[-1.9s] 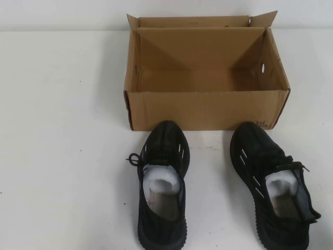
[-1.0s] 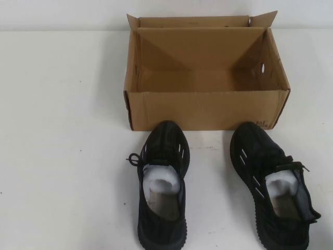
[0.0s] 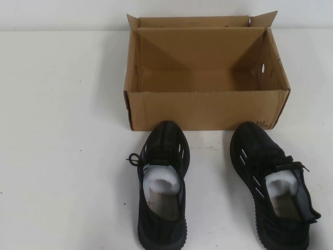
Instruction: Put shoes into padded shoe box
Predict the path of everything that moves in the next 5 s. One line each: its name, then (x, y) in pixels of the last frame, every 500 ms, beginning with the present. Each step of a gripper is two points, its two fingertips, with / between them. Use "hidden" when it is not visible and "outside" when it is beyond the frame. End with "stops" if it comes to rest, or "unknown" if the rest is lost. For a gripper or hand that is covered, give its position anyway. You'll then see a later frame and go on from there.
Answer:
black sneaker: (272, 186) (272, 186) (272, 186) (272, 186) (272, 186) (272, 186) (272, 186) (272, 186) (272, 186) (278, 181) (270, 135)
black robot gripper: outside outside outside outside outside (285, 179)/(310, 191) (284, 180)/(307, 195) (283, 179)/(306, 196) (294, 191)/(301, 195) (303, 181)/(312, 185) (301, 112)/(311, 117)

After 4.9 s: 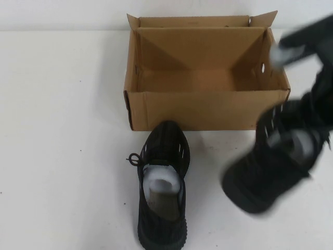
black sneaker: (277, 155) (239, 58) (221, 55) (207, 54) (210, 57) (209, 61) (207, 64) (211, 69) stops
black robot gripper: (312, 130)/(323, 135) (256, 37)/(265, 42) (233, 40)/(241, 46) (214, 42)/(221, 50) (211, 46)/(218, 53) (206, 49)/(214, 56) (201, 50)/(210, 58) (203, 54)/(210, 62) (200, 53)/(210, 63) (195, 45)/(211, 62) (190, 43)/(210, 62)

